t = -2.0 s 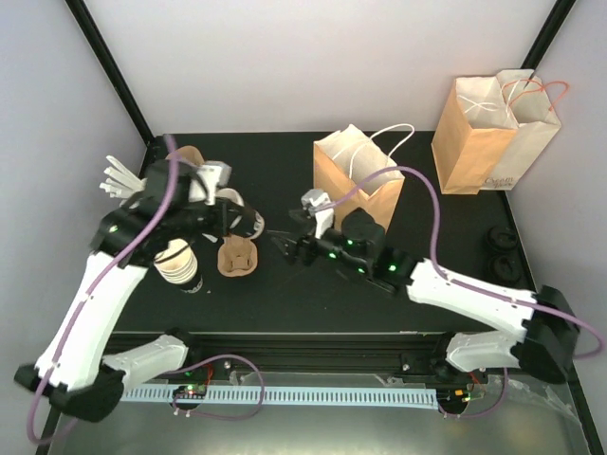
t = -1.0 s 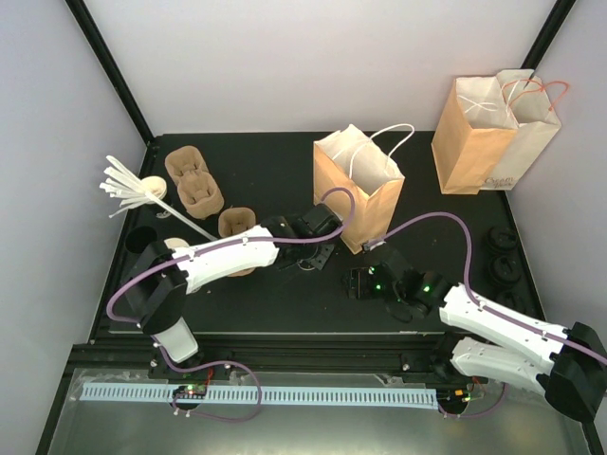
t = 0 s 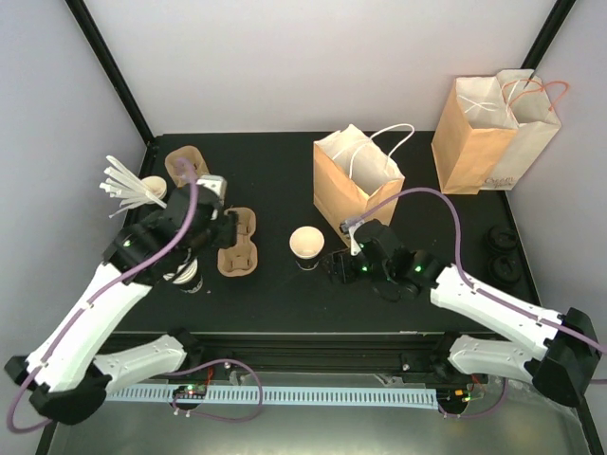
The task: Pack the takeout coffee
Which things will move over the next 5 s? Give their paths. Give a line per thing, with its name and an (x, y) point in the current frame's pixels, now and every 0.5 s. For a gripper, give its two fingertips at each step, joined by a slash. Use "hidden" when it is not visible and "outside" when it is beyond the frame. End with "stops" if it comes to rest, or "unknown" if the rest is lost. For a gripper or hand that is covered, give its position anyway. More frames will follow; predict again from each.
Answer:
black plastic cup lid: (502, 238) (502, 238) (502, 238) (502, 238) (502, 238) (502, 238) (502, 238) (502, 238) (502, 238) (493, 237) (483, 235)
robot's left gripper: (208, 214)/(237, 217) (153, 233)/(179, 226) (156, 213)/(177, 203) (246, 226)/(265, 226) (277, 232)/(293, 235) (283, 236)/(299, 240) (285, 242)/(300, 246) stops
robot's right gripper: (320, 263)/(343, 256) (297, 265)/(318, 254) (308, 268)/(329, 257) (386, 245)/(412, 250) (472, 253)/(496, 283) (491, 242)/(512, 274) (503, 243)/(518, 276) (508, 248)/(521, 279) (502, 253)/(514, 280) stops

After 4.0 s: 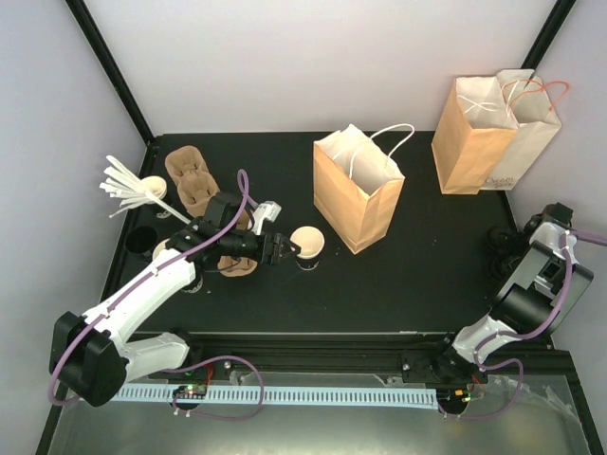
black plastic cup lid: (502, 238) (492, 237) (482, 235) (473, 234) (387, 263) (315, 251) (304, 243) stops
robot's left gripper: (285, 246)/(299, 250) (285, 246)/(300, 250) (285, 246)/(300, 250) (284, 246)/(300, 251) (280, 240)/(297, 243) (258, 222)/(276, 221) (252, 226)/(269, 223) (259, 231)/(274, 227) (261, 233)/(276, 229) (262, 235)/(276, 230) (270, 238)/(285, 234)
robot's right gripper: (502, 253)/(513, 280) (501, 254)/(512, 281) (504, 251)/(515, 276) (468, 225)/(486, 247) (379, 261)/(401, 268) (299, 251)/(324, 241) (290, 244)/(312, 228) (297, 246)/(318, 229) stops

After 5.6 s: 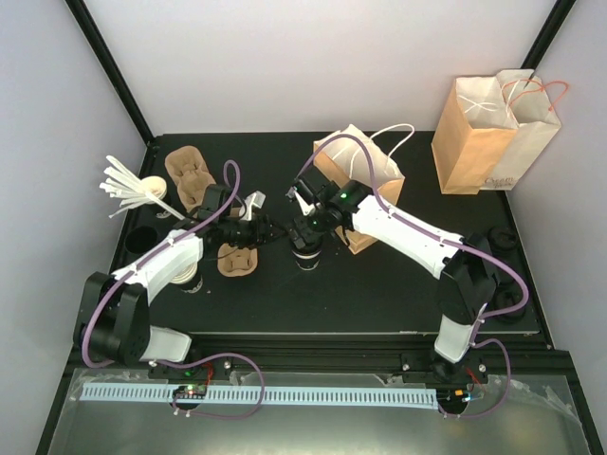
robot's left gripper: (276, 237)/(287, 233) (280, 238)/(288, 234) (282, 240)/(289, 236) stops
robot's right gripper: (291, 236)/(319, 221) (292, 243)/(315, 229) (291, 245)/(314, 231) (295, 248)/(317, 234) (295, 246)/(318, 232) (296, 244)/(319, 230) (294, 245)/(317, 232) (295, 245)/(318, 232) (296, 244)/(319, 230) (295, 248)/(319, 234) (293, 241)/(321, 226)

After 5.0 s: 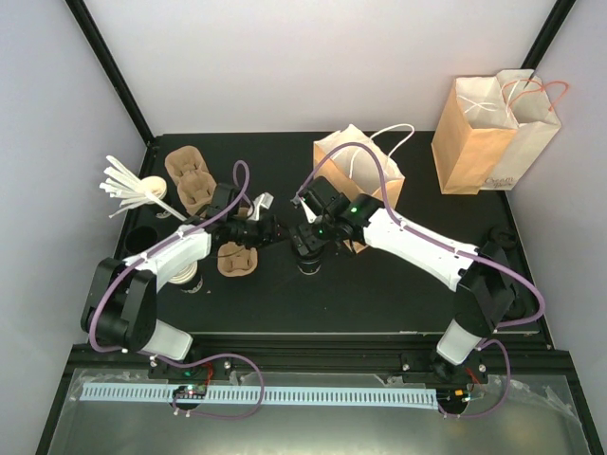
robot's left gripper: (284, 239)/(295, 234) (294, 235)/(300, 233) (290, 238)/(297, 236) (292, 239)/(298, 238) (292, 241)/(298, 239) (291, 241)/(298, 239) (289, 241)/(296, 240) (289, 240)/(296, 239) (292, 239)/(300, 237) (298, 233)/(306, 232) (298, 221)/(310, 220)
robot's right gripper: (294, 241)/(321, 226) (320, 233)/(328, 231) (315, 237)/(323, 236) (315, 239)/(321, 238) (315, 240)/(321, 239) (313, 240)/(319, 239) (310, 239)/(316, 238) (310, 239)/(316, 238) (313, 240)/(319, 240) (315, 243)/(324, 242) (313, 241)/(327, 237)

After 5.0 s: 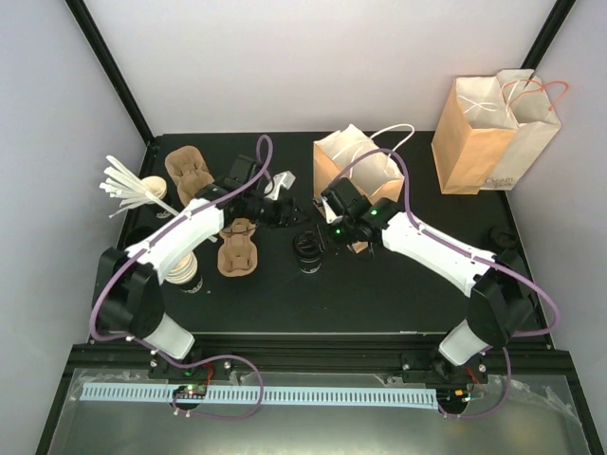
robot's left gripper: (297, 221)/(309, 220) (291, 261)/(301, 258) (297, 259)/(307, 255) (294, 247)/(305, 242) (293, 232)/(303, 228) (295, 231)/(306, 226) (290, 228)/(299, 225) (296, 240)/(301, 238) (298, 242)/(303, 240) (299, 239)/(303, 237) (298, 234)/(303, 232)
robot's right gripper: (312, 241)/(327, 237) (304, 234)/(318, 228) (302, 233)/(315, 228) (312, 240)/(325, 235) (314, 250)/(327, 248) (312, 247)/(325, 246) (316, 231)/(328, 229) (317, 232)/(325, 231) (321, 240)/(326, 239) stops

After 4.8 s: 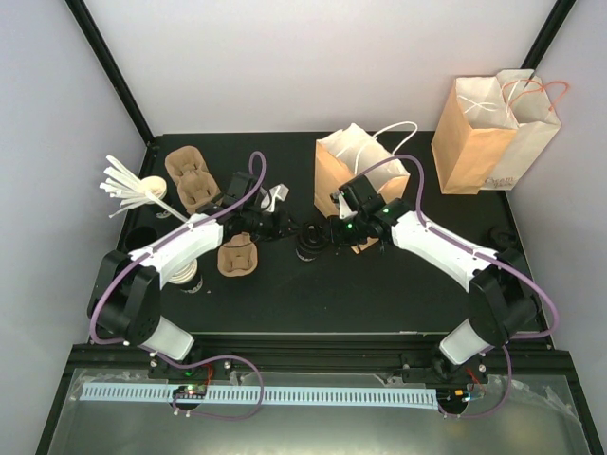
robot's left gripper: (299, 231)/(304, 230) (297, 235)/(302, 233) (297, 234)/(302, 232) (300, 238)/(304, 237) (301, 240)/(305, 238) (300, 239)/(306, 236) (294, 226)/(304, 223) (233, 211)/(262, 209) (216, 214)/(249, 212) stops
robot's right gripper: (321, 238)/(327, 238) (320, 237)/(326, 237) (321, 238)/(326, 238) (323, 243)/(327, 243) (322, 243)/(327, 244) (323, 242)/(330, 242) (316, 241)/(336, 235) (295, 248)/(323, 231) (299, 249)/(325, 232) stops

